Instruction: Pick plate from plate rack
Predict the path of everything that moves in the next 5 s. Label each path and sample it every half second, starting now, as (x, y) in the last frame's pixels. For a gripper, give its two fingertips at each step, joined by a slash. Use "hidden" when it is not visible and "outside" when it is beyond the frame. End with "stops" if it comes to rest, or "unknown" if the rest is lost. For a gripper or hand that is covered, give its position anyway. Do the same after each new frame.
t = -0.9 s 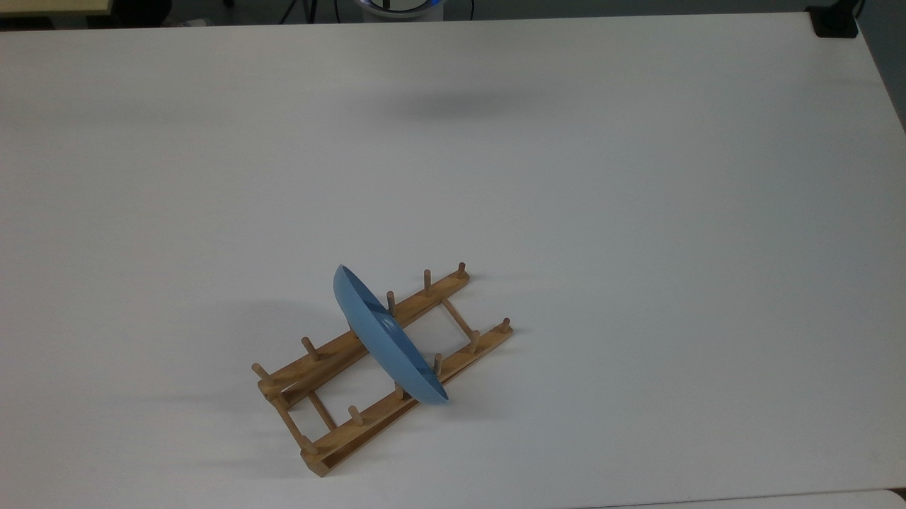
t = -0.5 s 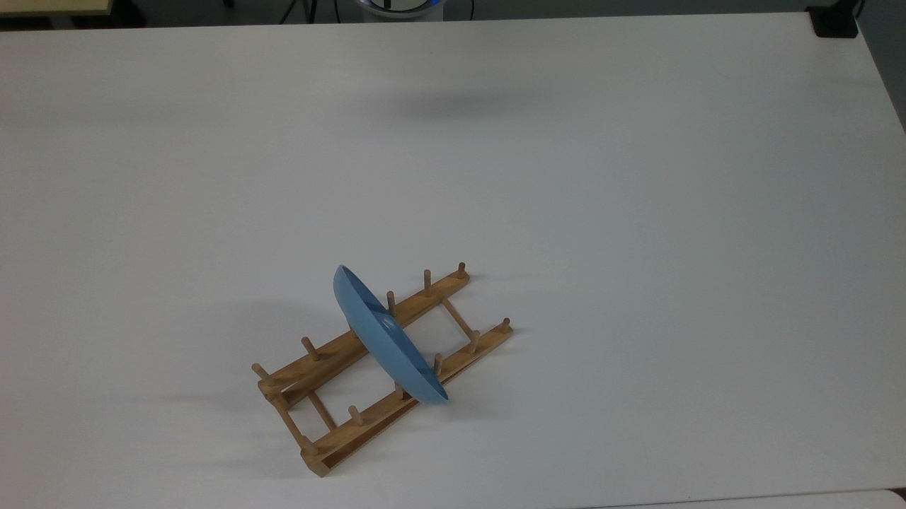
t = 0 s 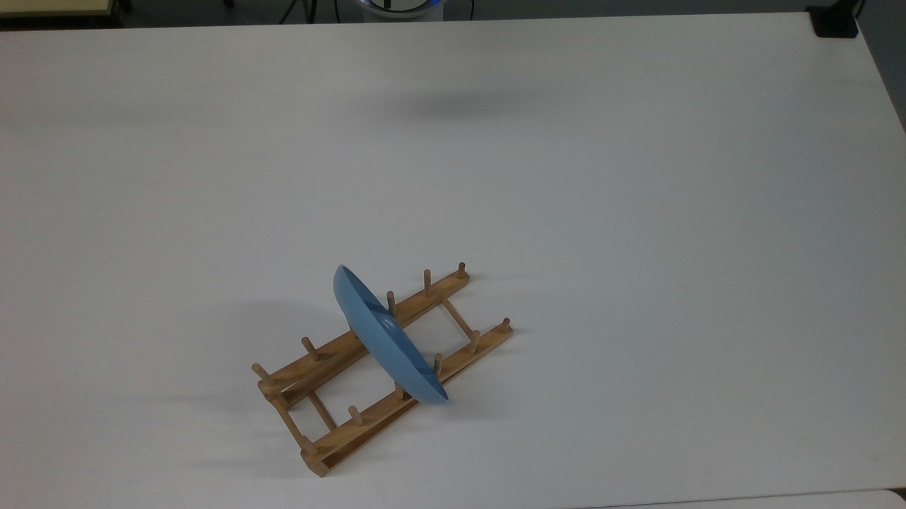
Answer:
blue plate: (389, 335) (389, 335) (389, 335) (389, 335) (389, 335) (389, 335) (389, 335) (389, 337) (377, 328) (407, 283) (418, 196)
gripper: outside/(385, 5) (315, 7)/(395, 13) (345, 82)/(425, 84) (338, 183)/(413, 193) (347, 248)/(381, 260) (332, 263)/(361, 275) (323, 273)/(345, 282) (328, 279)/(333, 281) (299, 262)/(305, 265) (329, 231)/(334, 233) (342, 175)/(346, 175)

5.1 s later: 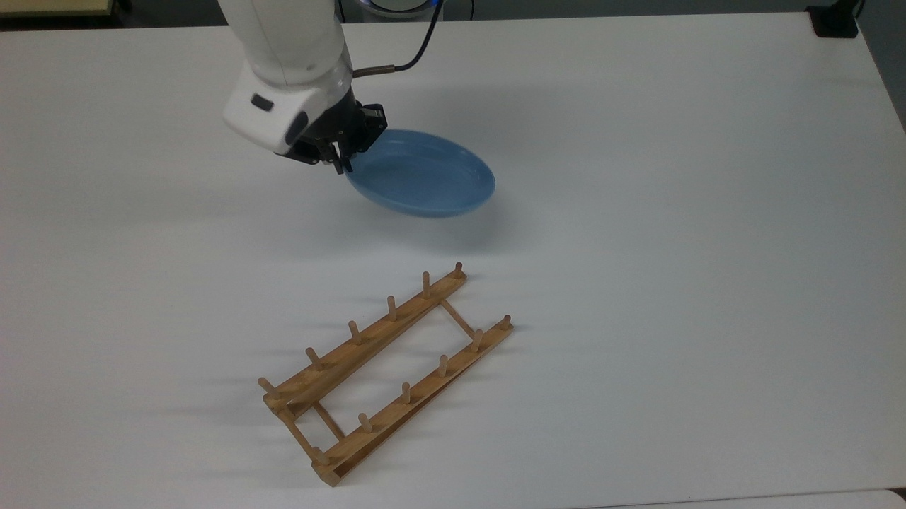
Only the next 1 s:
blue plate: (420, 174) (413, 156) (403, 149)
gripper: (343, 168)/(347, 167) (349, 178)/(352, 176) (323, 177)/(344, 166)

